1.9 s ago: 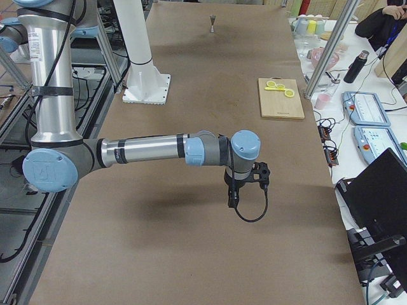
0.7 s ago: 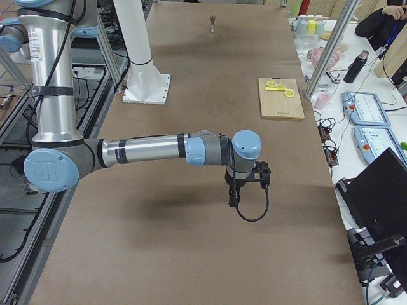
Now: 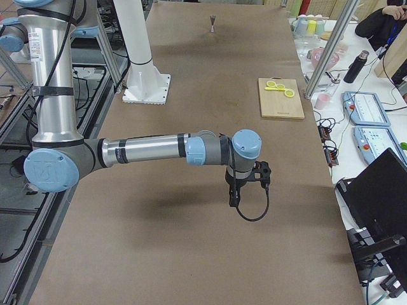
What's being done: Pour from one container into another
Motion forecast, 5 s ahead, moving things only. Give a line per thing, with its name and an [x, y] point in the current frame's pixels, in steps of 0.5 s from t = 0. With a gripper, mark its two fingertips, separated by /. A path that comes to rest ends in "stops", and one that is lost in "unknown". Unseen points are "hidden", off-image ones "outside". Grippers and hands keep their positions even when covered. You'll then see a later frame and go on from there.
robot's right gripper: [232, 182]/[232, 203] [232, 182]/[232, 203] [232, 182]/[232, 203] [232, 182]/[232, 203] [232, 181]/[233, 202] [238, 173]/[240, 194] [241, 167]/[246, 187] [243, 152]/[252, 169] [242, 150]/[256, 164] [239, 149]/[254, 162] [238, 146]/[252, 158]

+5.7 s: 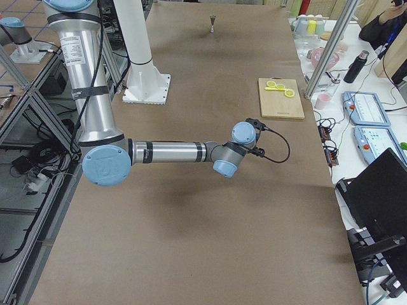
robot's left gripper: outside outside outside outside/[215, 1] [219, 4]/[216, 7] [218, 9]/[214, 13] [216, 11]/[212, 14] [215, 13]/[211, 16] [216, 13]/[213, 17] [216, 17]/[212, 21] [214, 21]/[211, 26]
robot's right gripper: [241, 147]/[258, 154] [245, 143]/[262, 148] [240, 140]/[257, 143] [240, 141]/[257, 144] [240, 140]/[256, 144] [238, 139]/[254, 143] stops

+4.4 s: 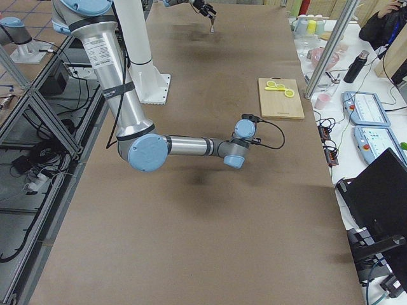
metal jigger: [212, 24] [212, 24] [212, 24] [212, 24] [212, 24] [212, 24] [212, 24] [212, 24] [212, 25] [214, 27] [220, 29]
robot's left gripper: [216, 16]/[213, 20] [214, 20]/[211, 25] [213, 22]/[210, 28] [213, 24]/[210, 30] [212, 26]/[210, 31] [212, 26]/[211, 31] [214, 23]/[213, 28] [215, 24]/[214, 27] [215, 26]/[214, 28] [214, 28]/[214, 29] [215, 30]/[214, 31]
robot's right gripper: [242, 140]/[253, 143] [242, 140]/[253, 143] [242, 141]/[253, 143] [244, 141]/[252, 143] [247, 142]/[256, 144] [252, 140]/[261, 142] [257, 134]/[266, 136] [257, 134]/[266, 135] [257, 134]/[266, 135] [258, 134]/[267, 135] [260, 132]/[269, 133]

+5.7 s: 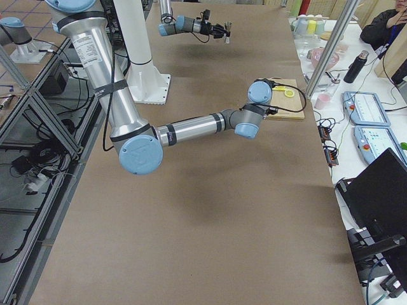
metal jigger: [228, 32] hidden hidden hidden hidden hidden [256, 58] stops
clear glass cup: hidden hidden [249, 85] [250, 81] [251, 75] [255, 66] [259, 59] [262, 54] stops
robot's left gripper: [230, 34]/[230, 36] [251, 42]/[251, 44] [260, 55]/[259, 57] [260, 58]/[260, 60] stops
robot's right gripper: [258, 113]/[268, 114] [254, 100]/[264, 101] [248, 89]/[257, 89] [244, 85]/[254, 84] [246, 77]/[255, 76] [251, 67]/[261, 67] [254, 61]/[264, 61] [258, 57]/[268, 57] stops

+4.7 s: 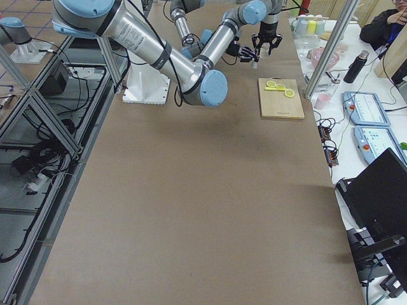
metal jigger: [256, 58] [256, 60] [256, 61] [256, 63] [254, 64] [252, 66] stops
clear glass cup: [264, 51] [261, 53] [258, 55] [256, 57] [258, 58] stops
robot's left gripper: [260, 59]/[259, 61] [261, 60]/[261, 62] [261, 64]/[260, 66] [260, 64]/[260, 66] [257, 67]/[257, 69] stops
robot's right gripper: [259, 55]/[269, 55] [255, 54]/[264, 54] [252, 56]/[262, 55] [250, 62]/[260, 61] [250, 64]/[259, 64] [255, 64]/[265, 64] [259, 62]/[268, 62] [258, 63]/[268, 63] stops

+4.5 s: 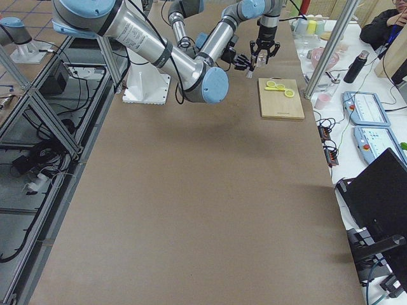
metal jigger: [252, 67] [252, 67] [252, 67] [252, 67] [252, 67] [252, 67] [252, 67] [252, 67] [254, 65] [260, 58] [261, 46]
clear glass cup: [261, 59] [261, 59] [260, 59] [259, 59] [258, 60] [258, 60] [259, 59] [262, 58] [265, 58] [266, 62] [257, 77]
robot's left gripper: [255, 68]/[255, 70] [255, 68]/[254, 70] [255, 68]/[255, 70] [255, 69]/[255, 71] [255, 69]/[255, 71] [255, 69]/[255, 71] [255, 69]/[255, 71] [255, 69]/[255, 71] [256, 67]/[256, 69] [264, 58]/[264, 61] [273, 42]/[273, 44]
robot's right gripper: [257, 64]/[266, 65] [258, 64]/[267, 65] [255, 62]/[265, 63] [252, 63]/[261, 64] [252, 63]/[262, 64] [253, 64]/[262, 65] [253, 63]/[262, 64] [256, 61]/[264, 62] [260, 61]/[269, 62] [261, 65]/[271, 65] [253, 80]/[262, 79]

